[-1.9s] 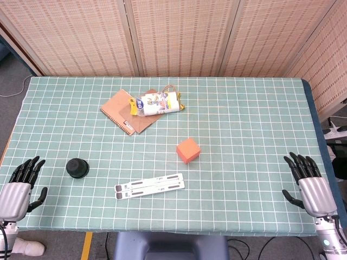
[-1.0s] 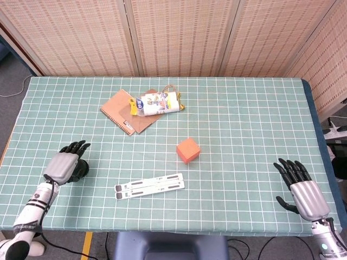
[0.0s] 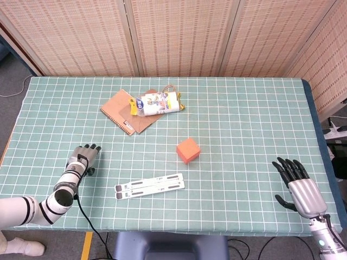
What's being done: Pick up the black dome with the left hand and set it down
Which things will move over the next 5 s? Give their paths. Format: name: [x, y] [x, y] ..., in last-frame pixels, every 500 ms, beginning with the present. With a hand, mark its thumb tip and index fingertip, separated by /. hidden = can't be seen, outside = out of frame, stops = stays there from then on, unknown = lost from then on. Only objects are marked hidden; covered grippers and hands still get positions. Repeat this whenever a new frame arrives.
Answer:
black dome cup: [76, 167] [76, 167] [73, 166] [72, 166] [71, 166] [71, 165] [73, 164] [96, 154] [90, 143] [76, 152] [74, 160]
round black dice cup base: hidden [79, 169] [75, 168] [74, 167] [72, 167] [72, 167] [75, 165] [101, 155] [99, 143] [81, 153] [76, 161]
left hand: [93, 169]/[101, 148] [87, 169]/[89, 149] [80, 171]/[82, 152] [78, 172]/[80, 154] [76, 173]/[78, 157] [76, 173]/[78, 156] [78, 172]/[82, 154] [99, 164]/[104, 144] [93, 150]/[98, 132] [80, 160]/[85, 142] [78, 169]/[83, 150]

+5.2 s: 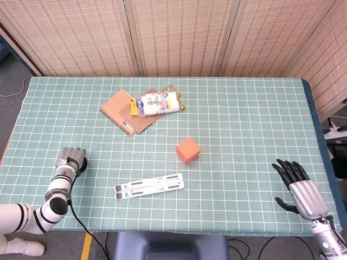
black dome cup: [75, 162] [93, 165] [77, 168] [81, 167] stops
round black dice cup base: [78, 164] [96, 166] [79, 170] [83, 169] stops
left hand: [80, 171]/[85, 153] [96, 173]/[102, 155] [82, 177]/[87, 159] [85, 177]/[91, 159] [85, 179]/[94, 158] [84, 179]/[95, 155] [81, 178]/[92, 152] [73, 177]/[79, 150] [72, 187]/[78, 161] [80, 182]/[88, 156] [82, 178]/[89, 158]
right hand: [276, 198]/[272, 164] [276, 198]/[273, 164] [275, 200]/[272, 165] [274, 201]/[270, 167] [273, 202]/[268, 168] [273, 202]/[268, 168] [272, 203]/[267, 169] stops

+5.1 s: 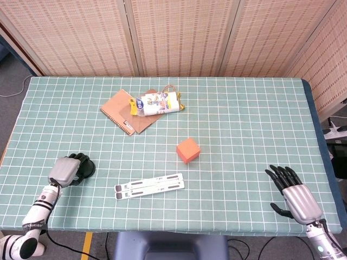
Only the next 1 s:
black dome cup: [83, 168] [70, 164] [64, 162]
left hand: [82, 178]/[88, 158] [70, 173]/[75, 154] [62, 172]/[66, 149]

